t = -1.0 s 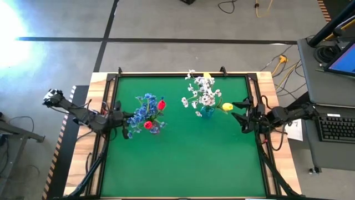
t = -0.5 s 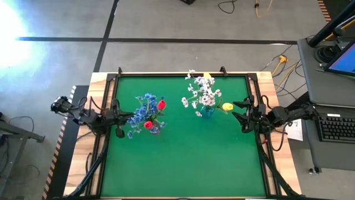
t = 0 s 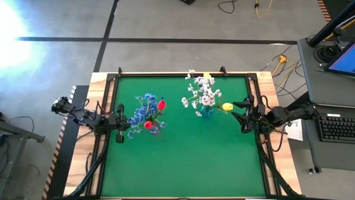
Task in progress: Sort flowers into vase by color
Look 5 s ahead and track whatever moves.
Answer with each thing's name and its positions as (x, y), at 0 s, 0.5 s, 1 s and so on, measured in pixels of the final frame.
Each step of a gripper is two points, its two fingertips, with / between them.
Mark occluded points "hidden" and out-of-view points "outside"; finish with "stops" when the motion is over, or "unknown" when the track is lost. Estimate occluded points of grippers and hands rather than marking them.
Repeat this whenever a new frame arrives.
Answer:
robot's right gripper: (229, 114)/(230, 105) (229, 114)/(230, 105) (229, 114)/(230, 105) (229, 114)/(230, 105) (229, 114)/(230, 105) (225, 117)/(226, 109) (225, 117)/(226, 109) (225, 126)/(224, 117) stops

